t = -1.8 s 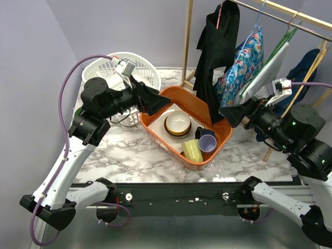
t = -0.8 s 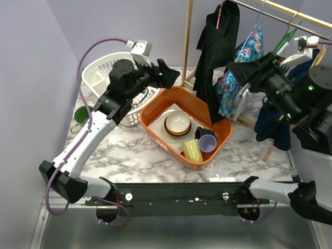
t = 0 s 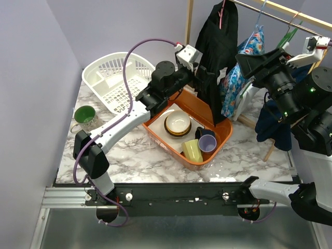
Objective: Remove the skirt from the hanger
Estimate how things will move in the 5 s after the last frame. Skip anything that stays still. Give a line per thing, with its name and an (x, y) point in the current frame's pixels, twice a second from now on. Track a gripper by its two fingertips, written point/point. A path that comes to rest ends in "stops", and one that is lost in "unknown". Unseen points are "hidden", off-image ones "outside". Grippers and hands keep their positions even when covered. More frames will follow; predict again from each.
black skirt: (216, 56) (215, 56) (216, 55) (218, 56) (219, 57) (210, 58) (194, 64) (180, 80) (171, 96) (168, 96) (170, 94)
pink wire hanger: (219, 29) (218, 29) (219, 29) (222, 29) (226, 28) (215, 27) (200, 31) (189, 44) (187, 55) (191, 51) (197, 46)
blue floral skirt: (241, 71) (240, 71) (239, 71) (239, 71) (238, 72) stops
robot's left gripper: (197, 63)/(214, 73) (206, 56)/(224, 66) (204, 62)/(219, 70) (209, 61)/(209, 61) (208, 56)/(209, 56) (200, 53)/(201, 53) (180, 58)/(180, 58) (166, 84)/(166, 85) (161, 94)/(162, 95) (152, 84)/(169, 100) (161, 96)/(161, 96)
robot's right gripper: (238, 53)/(248, 58) (233, 57)/(244, 62) (239, 57)/(249, 62) (233, 58)/(245, 63) (235, 57)/(246, 62) (229, 55)/(241, 58) (220, 43)/(233, 44) (197, 31)/(207, 30) (180, 32)/(187, 31) (189, 22)/(189, 22) (201, 18)/(201, 18)

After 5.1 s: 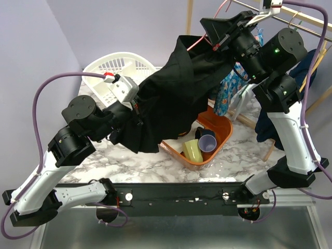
black skirt: (171, 94) (165, 93) (158, 96) (160, 95) (168, 94) (154, 96) (134, 71) (122, 61) (122, 70) (124, 78) (128, 82)
pink wire hanger: (199, 47) (203, 51) (205, 53) (219, 52) (239, 48) (223, 85) (220, 105) (215, 107) (206, 105) (201, 106) (199, 102)
robot's left gripper: (159, 95)/(159, 95) (145, 88)/(145, 88) (132, 85)/(132, 85) (132, 81)/(132, 81) (130, 71)/(130, 71) (141, 54)/(141, 54) (114, 8)/(114, 8) (107, 17)/(107, 17) (112, 43)/(112, 43) (116, 65)/(116, 65) (110, 86)/(125, 80)
robot's right gripper: (205, 17)/(205, 17) (220, 18)/(220, 18) (227, 24)/(227, 24) (238, 25)/(238, 25) (286, 9)/(286, 9) (244, 28)/(244, 28) (241, 57)/(241, 57) (229, 62)/(229, 62) (211, 59)/(211, 59) (211, 64)/(211, 64) (212, 62)/(212, 62)

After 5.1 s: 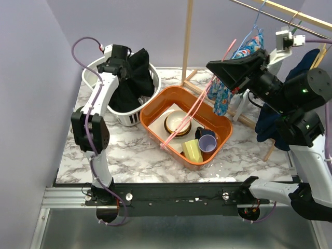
pink wire hanger: (199, 101) (181, 93) (175, 89) (178, 84) (177, 88) (175, 80) (177, 54) (187, 30) (203, 13) (208, 22) (210, 23)
robot's left gripper: (109, 82)/(125, 75) (120, 53)/(139, 53) (140, 72)/(152, 81) (146, 83)/(157, 91) (148, 82)/(155, 87) (147, 75)/(155, 79) (150, 53)/(158, 56) (159, 22)/(168, 25) (177, 19)/(185, 22) (173, 27)/(188, 33) (170, 23)/(189, 32)
robot's right gripper: (209, 61)/(209, 61) (185, 57)/(185, 57) (179, 58)/(179, 58) (177, 56)/(177, 56) (171, 54)/(183, 53) (197, 47)/(212, 41) (224, 55)/(235, 46) (230, 62)/(241, 52) (238, 71)/(247, 60) (234, 70)/(244, 62) (239, 66)/(251, 67)

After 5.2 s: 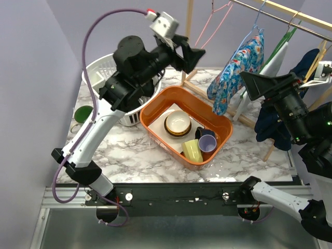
pink wire hanger: (211, 23) (209, 27) (213, 27) (212, 27) (211, 26) (211, 26) (211, 27) (211, 28) (208, 29) stops
blue floral skirt: (236, 72) (236, 72) (237, 71) (236, 67) (234, 62) (232, 61) (222, 66) (207, 80) (198, 95) (192, 103) (189, 105)
light blue wire hanger: (246, 40) (246, 40) (248, 40) (249, 36) (245, 31) (242, 30) (232, 35) (217, 45) (205, 57) (201, 66) (199, 66)
robot's left gripper: (187, 37)/(205, 49) (216, 62)/(232, 75) (223, 66)/(223, 66) (222, 61)/(222, 61) (221, 58)/(221, 58) (216, 53)/(216, 53) (207, 56)/(207, 56) (186, 73)/(186, 73) (171, 86)/(171, 86) (170, 91)/(170, 91) (154, 86)/(173, 103)
robot's right gripper: (242, 69)/(254, 72) (256, 73)/(265, 76) (255, 73)/(264, 77) (251, 71)/(260, 75) (252, 70)/(261, 74) (248, 69)/(258, 72) (235, 64)/(248, 65) (232, 46)/(243, 47) (211, 39)/(222, 38) (201, 36)/(210, 36) (208, 34)/(208, 34)

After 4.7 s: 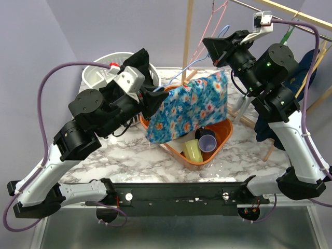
blue floral skirt: (189, 107) (189, 104) (188, 101) (190, 103) (189, 99) (166, 93) (155, 89) (139, 106) (125, 109) (127, 86) (116, 69)
light blue wire hanger: (199, 68) (200, 64) (200, 62) (200, 64) (205, 60) (203, 55) (202, 53) (216, 55) (224, 66) (221, 95) (222, 110)
robot's left gripper: (164, 87)/(169, 92) (149, 93)/(167, 111) (155, 102)/(168, 120) (174, 109)/(176, 113) (163, 108)/(163, 108) (132, 103)/(132, 103) (109, 96)/(109, 96) (91, 78)/(91, 78) (108, 44)/(108, 44) (107, 23)/(107, 23) (88, 14)/(88, 14)
robot's right gripper: (206, 37)/(206, 37) (214, 28)/(215, 28) (218, 26)/(218, 26) (217, 30)/(217, 30) (230, 26)/(230, 26) (230, 22)/(230, 22) (231, 21)/(231, 21) (234, 18)/(234, 18) (247, 25)/(247, 25) (228, 56)/(228, 56) (234, 67)/(234, 67)

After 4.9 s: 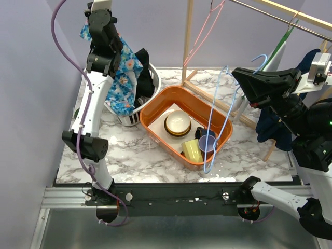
blue floral skirt: (117, 70) (117, 70) (125, 84) stops
light blue wire hanger: (223, 110) (216, 108) (213, 109) (205, 104) (201, 99) (204, 91) (207, 84) (206, 80) (207, 70) (218, 41) (224, 22)
robot's left gripper: (90, 12)/(90, 12) (97, 21)/(97, 21) (113, 75)/(124, 73) (106, 52)/(127, 47) (152, 64)/(167, 70) (168, 80)/(179, 93) (174, 88)/(185, 100) (180, 92)/(180, 92) (180, 87)/(180, 87) (194, 66)/(194, 66) (206, 43)/(206, 43)
robot's right gripper: (235, 67)/(235, 67) (222, 68)/(222, 68) (219, 70)/(219, 70) (211, 68)/(212, 68) (206, 66)/(206, 66) (212, 58)/(212, 58) (211, 52)/(211, 52) (208, 52)/(215, 52) (232, 50)/(252, 51) (284, 68)/(293, 65) (276, 75)/(283, 73)

